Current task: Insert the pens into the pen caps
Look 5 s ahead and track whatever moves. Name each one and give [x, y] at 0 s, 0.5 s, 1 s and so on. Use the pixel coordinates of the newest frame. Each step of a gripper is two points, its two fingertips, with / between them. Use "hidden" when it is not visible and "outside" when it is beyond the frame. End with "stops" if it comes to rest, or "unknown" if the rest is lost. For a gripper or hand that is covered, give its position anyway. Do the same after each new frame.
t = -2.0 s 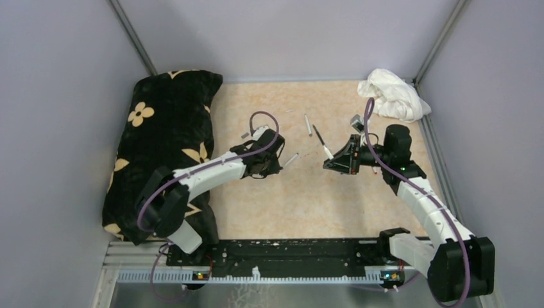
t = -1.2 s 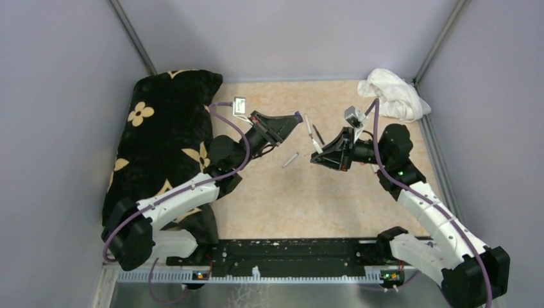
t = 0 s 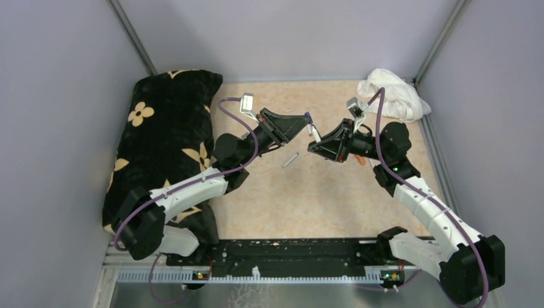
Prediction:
robot's left gripper: [309, 116]/[309, 116] [309, 116]/[309, 116] [309, 117]/[310, 117] [309, 116]/[309, 116] [307, 116]/[308, 116] [307, 118]/[307, 118] [308, 116]/[309, 117] [297, 116]/[307, 125] [297, 97]/[303, 108] [311, 105]/[313, 114] [314, 108]/[316, 115]
robot's right gripper: [308, 147]/[308, 147] [308, 147]/[308, 146] [308, 146]/[308, 145] [307, 143]/[307, 143] [306, 144]/[306, 144] [305, 143]/[306, 143] [304, 140]/[304, 139] [305, 137]/[305, 136] [306, 148]/[306, 147] stops

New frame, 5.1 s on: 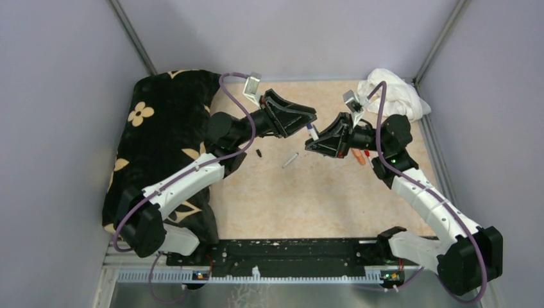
white marker body: [315, 136] [315, 135] [318, 120] [320, 109] [319, 111] [317, 106] [318, 112] [319, 120] [320, 112] [328, 125] [338, 129]
purple pen cap: [308, 124] [309, 123] [313, 106] [315, 96] [313, 97] [312, 92] [313, 99] [313, 108] [315, 100] [324, 112] [334, 116]
robot's left gripper: [314, 109]/[316, 115] [316, 113]/[316, 113] [321, 100]/[321, 100] [323, 88]/[323, 88] [324, 93]/[324, 93] [323, 88]/[323, 88] [321, 99]/[321, 99] [324, 104]/[325, 105] [320, 111]/[325, 118] [297, 133]/[307, 146] [284, 129]/[298, 144]
robot's right gripper: [306, 146]/[306, 144] [306, 144]/[306, 143] [308, 131]/[308, 130] [310, 116]/[311, 115] [310, 120]/[310, 119] [306, 115]/[306, 114] [306, 125]/[306, 124] [309, 130]/[309, 128] [307, 125]/[307, 124] [317, 132]/[317, 131] [327, 136]/[327, 135]

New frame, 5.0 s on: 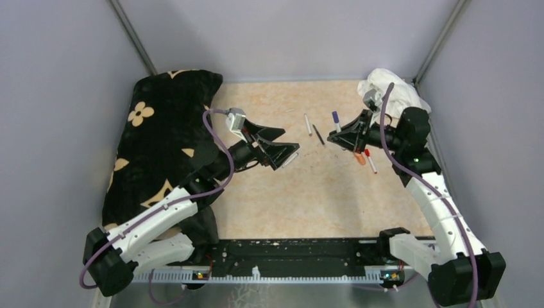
white marker body: [339, 129] [360, 153] [361, 172] stops
purple pen cap: [335, 117] [354, 141] [354, 160] [348, 160] stops
robot's left gripper: [284, 130]/[298, 144] [281, 137]/[296, 148] [281, 140]/[297, 149] [279, 141]/[296, 149] [276, 141]/[293, 148] [268, 143]/[287, 147] [264, 137]/[284, 140] [264, 115]/[284, 119] [273, 107]/[286, 115] [282, 104]/[292, 112] [283, 106]/[293, 114]
robot's right gripper: [329, 137]/[329, 135] [352, 160]/[353, 159] [354, 174]/[355, 174] [356, 170]/[360, 169] [355, 165]/[359, 164] [350, 164]/[354, 162] [347, 164]/[351, 162] [349, 161]/[353, 159] [352, 156]/[356, 154] [352, 157]/[356, 155] [355, 153]/[359, 150]

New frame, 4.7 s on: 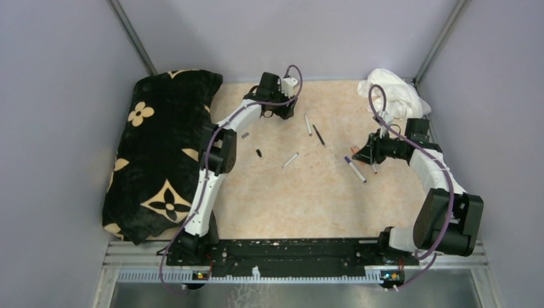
thin white pen: [291, 160] [291, 160] [291, 160] [295, 162] [310, 167] [329, 171] [344, 177] [348, 178] stops
black pen: [319, 135] [319, 135] [319, 135] [319, 135] [319, 135] [319, 135] [319, 135] [320, 137] [322, 139] [312, 153] [311, 157]
white pen with grey end: [308, 124] [308, 124] [308, 124] [308, 124] [308, 124] [308, 124] [308, 124] [301, 126] [292, 128] stops
robot's left gripper: [284, 106]/[293, 114] [284, 106]/[293, 113] [288, 109]/[290, 111] [285, 149]/[287, 151] [282, 172]/[284, 173] [275, 176]/[282, 178] [273, 167]/[284, 171] [265, 169]/[278, 175] [268, 171]/[282, 179] [282, 163]/[289, 172] [308, 152]/[312, 157]
robot's right gripper: [353, 156]/[356, 154] [356, 152]/[360, 149] [356, 152]/[360, 148] [354, 157]/[358, 152] [332, 152]/[336, 149] [326, 142]/[329, 140] [318, 142]/[323, 139] [321, 139]/[321, 139] [328, 148]/[328, 148] [318, 161]/[318, 161] [316, 167]/[316, 167]

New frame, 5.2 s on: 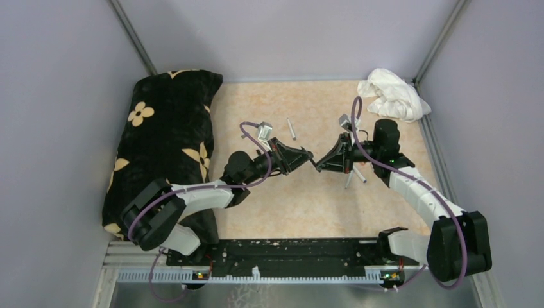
black pen: [310, 159] [312, 159] [314, 158] [318, 159] [321, 158] [325, 157] stops
robot's left gripper: [312, 154]/[312, 154] [315, 153]/[315, 153] [316, 152]/[316, 152] [293, 158]/[306, 167] [273, 169]/[293, 179] [275, 169]/[284, 174] [275, 172]/[281, 176] [277, 175]/[280, 177] [275, 181]/[283, 188] [284, 188]/[284, 188] [281, 198]/[282, 198]
robot's right gripper: [316, 167]/[316, 167] [312, 172]/[312, 167] [311, 169]/[311, 168] [316, 170]/[316, 170] [323, 166]/[323, 166] [324, 166]/[324, 166] stops

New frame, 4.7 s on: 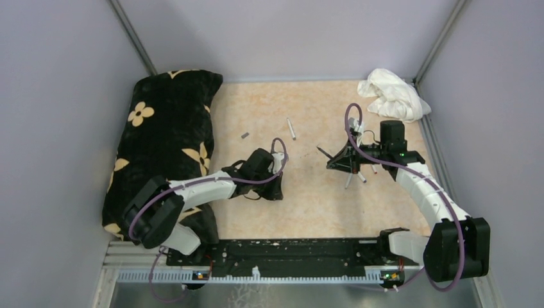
robot's left gripper: [282, 197]/[282, 198] [281, 190]/[281, 190] [276, 173]/[276, 173] [272, 165]/[275, 166] [273, 173]/[283, 173] [277, 173]/[285, 172] [281, 174]/[284, 174] [276, 183]/[277, 183] stops

